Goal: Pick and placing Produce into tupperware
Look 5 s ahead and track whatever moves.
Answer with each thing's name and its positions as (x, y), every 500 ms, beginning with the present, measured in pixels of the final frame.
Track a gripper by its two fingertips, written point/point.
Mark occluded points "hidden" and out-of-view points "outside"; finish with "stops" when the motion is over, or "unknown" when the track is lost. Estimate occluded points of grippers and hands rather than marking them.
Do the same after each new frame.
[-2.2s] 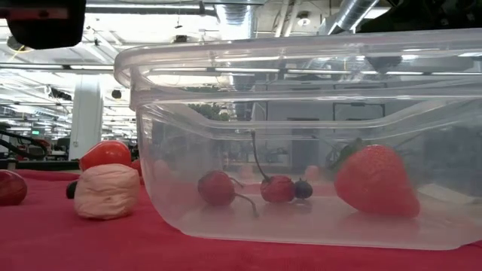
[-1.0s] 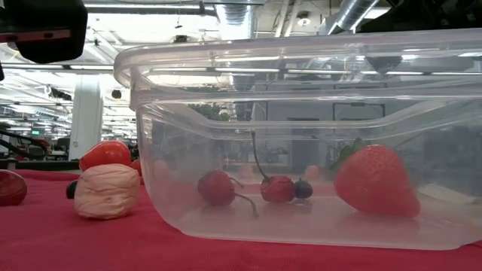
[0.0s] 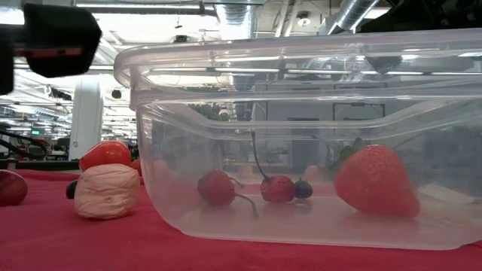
dark red cherry: (8, 187) (9, 187) (10, 187) (10, 187) (12, 187) (22, 186) (28, 185) (23, 186) (19, 186) (20, 185) (36, 182)
robot's left gripper: outside outside outside outside outside (4, 195)/outside (39, 183)/(10, 194) (30, 188)/(28, 189) (29, 191)/(28, 191) (39, 190)/outside (71, 190)/(31, 205)
robot's right gripper: (367, 31)/(361, 38) (367, 32)/(361, 38) (367, 32)/(361, 38) (367, 32)/(361, 38) (365, 37)/(359, 43) (355, 35)/(350, 41) stops

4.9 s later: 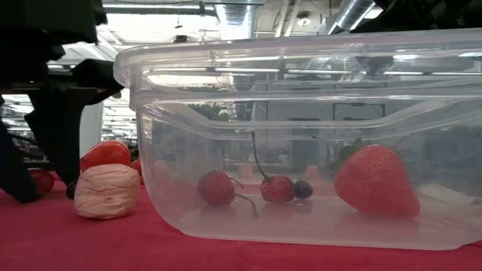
dark red cherry: (36, 182) (36, 182) (30, 184) (31, 181) (68, 149) (134, 70) (181, 30) (200, 49) (213, 88) (223, 141) (231, 182)
robot's left gripper: (72, 188)/(33, 204) (72, 189)/(32, 205) (62, 193)/(49, 198) (57, 195)/(56, 195) (92, 157)/(92, 157) (199, 37)/(199, 37) (238, 25)/(238, 25) (251, 39)/(251, 39) (257, 45)/(253, 37) (192, 83)/(192, 91) (95, 14)/(89, 8)

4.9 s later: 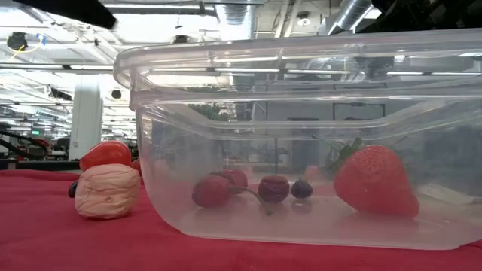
robot's left gripper: (118, 24)/(114, 22) outside (93, 56)/(96, 47) (93, 109)/(102, 108) (128, 88)/(132, 82) (149, 112)/(150, 105) (140, 128)/(142, 123) (140, 139)/(142, 138) (139, 144)/(141, 143) (142, 155)/(144, 155) (142, 157)/(143, 157)

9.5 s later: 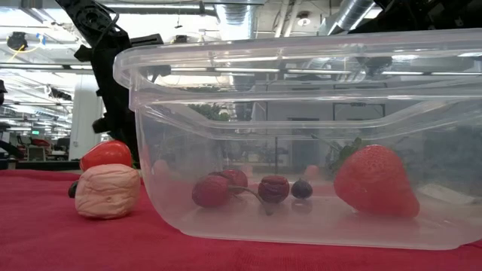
small red strawberry: hidden hidden hidden hidden hidden hidden hidden hidden hidden (138, 145) (152, 112)
robot's left gripper: (141, 163)/(141, 163) (144, 163)/(144, 163) (141, 160)/(144, 160) (131, 161)/(143, 162) (129, 163)/(143, 164) (124, 164)/(139, 165) (123, 165)/(138, 165) (127, 166)/(129, 166) (132, 162)/(133, 162) (144, 141)/(144, 141) (159, 113)/(159, 113)

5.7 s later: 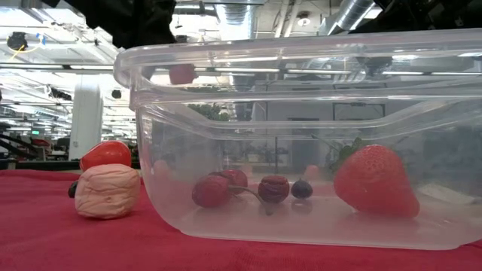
small red strawberry: (182, 73) (224, 62) (263, 84) (288, 176) stops
robot's left gripper: (194, 70)/(194, 70) (240, 50)/(240, 50) (279, 70)/(279, 70) (263, 77)/(269, 73) (169, 81)/(180, 81) (95, 64)/(106, 65) (92, 75)/(100, 72) (80, 99)/(86, 94) (95, 111)/(95, 109) (112, 124)/(110, 122) (110, 127)/(107, 120)
robot's right gripper: (353, 38)/(348, 44) (354, 42)/(349, 47) (355, 45)/(350, 51) (357, 51)/(352, 57) stops

